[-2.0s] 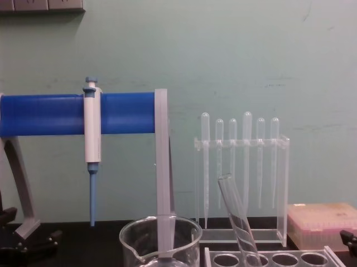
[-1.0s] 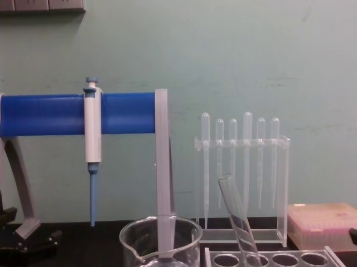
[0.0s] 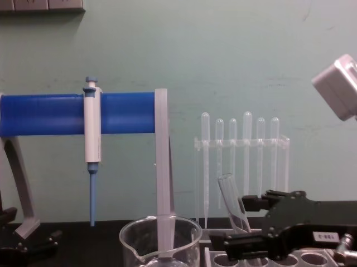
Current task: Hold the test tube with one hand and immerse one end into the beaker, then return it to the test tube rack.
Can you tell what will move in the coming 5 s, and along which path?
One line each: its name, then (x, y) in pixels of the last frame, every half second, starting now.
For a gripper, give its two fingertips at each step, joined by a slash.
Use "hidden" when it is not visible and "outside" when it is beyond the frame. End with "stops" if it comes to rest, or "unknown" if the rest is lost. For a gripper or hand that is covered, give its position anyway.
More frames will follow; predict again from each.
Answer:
glass test tube: (248, 246) (250, 241) (252, 236) (272, 163) (268, 160) stops
right gripper: (213, 241)/(245, 203) (223, 219)/(244, 196) (232, 197)/(243, 189) (266, 115)/(278, 112) (257, 112)/(269, 109) stops

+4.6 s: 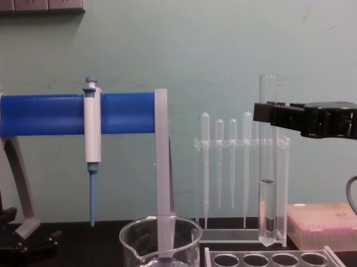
glass test tube: (268, 160) (268, 160) (268, 160) (263, 157) (231, 146) (175, 165) (163, 217) (166, 231) stops
right gripper: (257, 112)/(269, 109) (257, 112)/(269, 109) (257, 112)/(269, 109) (252, 109)/(264, 106) (222, 99)/(234, 96) (163, 118)/(176, 115) (150, 176)/(162, 170) (153, 191)/(166, 185) stops

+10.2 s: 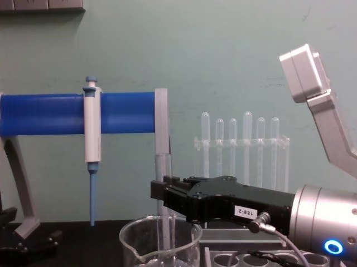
glass test tube: (166, 230) (166, 230) (166, 230) (166, 230) (166, 230) (166, 230) (166, 230) (171, 193) (210, 139) (265, 168) (262, 195)
right gripper: (153, 190)/(166, 184) (153, 190)/(166, 184) (153, 190)/(166, 184) (153, 190)/(166, 184) (153, 190)/(166, 184) (153, 190)/(166, 184) (153, 190)/(166, 184) (159, 151)/(172, 146) (199, 91)/(212, 88) (254, 120)/(268, 116) (250, 150)/(263, 145)

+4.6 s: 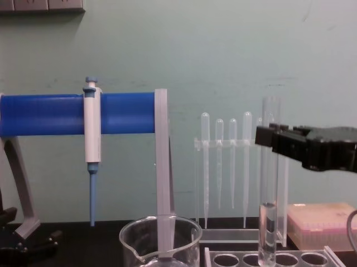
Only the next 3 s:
glass test tube: (269, 182) (260, 198) (257, 224) (250, 242) (249, 245) stops
right gripper: (258, 136)/(272, 132) (248, 154)/(261, 149) (243, 186)/(255, 179) (241, 214)/(256, 203) outside outside outside

